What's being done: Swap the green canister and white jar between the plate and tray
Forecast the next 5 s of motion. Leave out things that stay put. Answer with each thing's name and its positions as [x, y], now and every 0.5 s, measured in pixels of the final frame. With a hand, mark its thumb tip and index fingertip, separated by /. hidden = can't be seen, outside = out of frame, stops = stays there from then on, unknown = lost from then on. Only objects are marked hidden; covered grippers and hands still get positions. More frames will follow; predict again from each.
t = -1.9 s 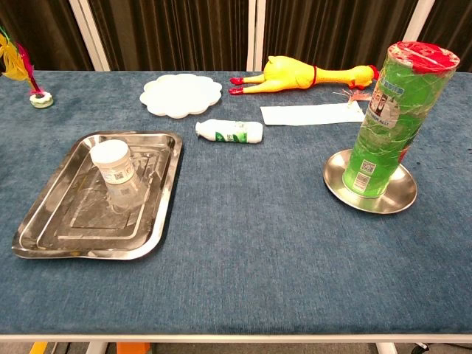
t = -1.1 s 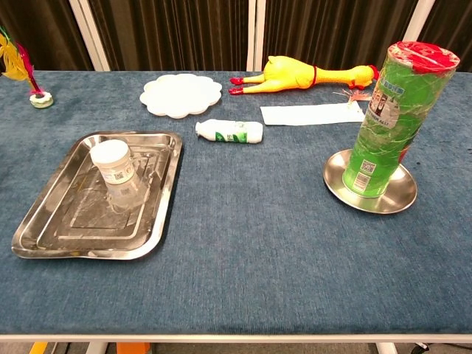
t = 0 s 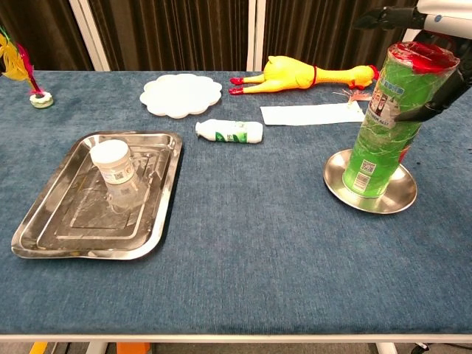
green canister with red lid: [396, 117] [402, 108] [325, 74] [257, 93] [225, 104] stops
left robot hand: outside outside outside outside outside outside [27, 166]/[56, 103] [84, 180]/[112, 125] [95, 183]/[123, 136] [108, 181]/[131, 145] [119, 178]/[136, 153]
right robot hand: [395, 119]/[355, 25] [394, 103]/[371, 61] [318, 60]/[292, 16] [244, 86]/[219, 48] [222, 97]/[198, 26] [281, 44]/[271, 0] outside outside outside outside outside

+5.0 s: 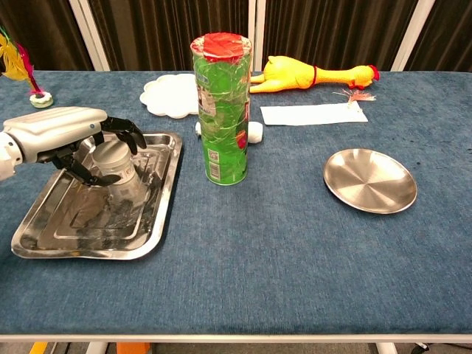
small white jar: [113, 161] [108, 164] [93, 164] [170, 184] [236, 205] [266, 221] [253, 229] stops
left robot hand: [119, 178]/[136, 153] [122, 170]/[133, 154] [108, 170]/[117, 156] [185, 199]/[198, 182] [250, 225]/[265, 208] [278, 235]/[299, 221] [245, 223]/[275, 195] [128, 185]/[150, 154] [78, 113]/[99, 55] [145, 80]/[161, 17] [193, 82]/[238, 14]

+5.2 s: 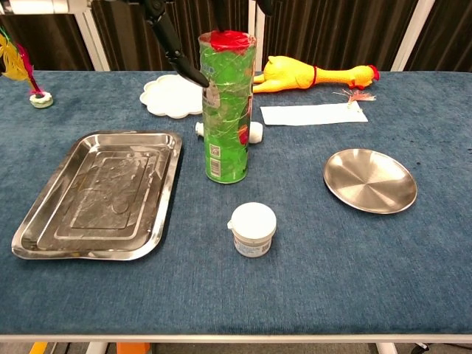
green canister with red lid: [227, 104] [223, 107] [223, 107] [220, 88] [127, 83] [112, 98] stops
left robot hand: [207, 85]/[268, 14] [212, 78]/[270, 7] [213, 94]/[268, 39] [218, 61]/[248, 26] [119, 52]/[147, 21] [97, 69]/[129, 36] [52, 45]/[37, 0] outside outside outside outside
right robot hand: outside outside outside outside outside outside outside outside [353, 223]/[274, 128] [295, 263]/[215, 181] [279, 255]/[227, 207]

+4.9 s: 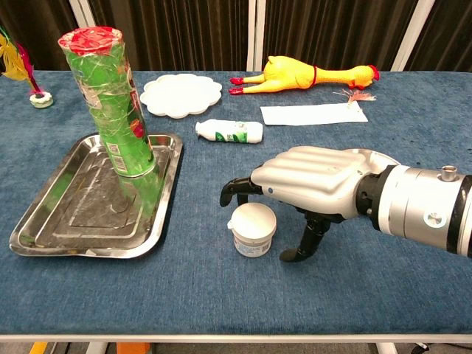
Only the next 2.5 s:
small white jar: [253, 229] [259, 230] [315, 167] [381, 170] [375, 176] [375, 176]
right robot hand: [281, 257]/[223, 204] [271, 247]/[239, 218] [328, 183]/[299, 150] [389, 184]/[365, 156] [402, 180]/[358, 103] outside

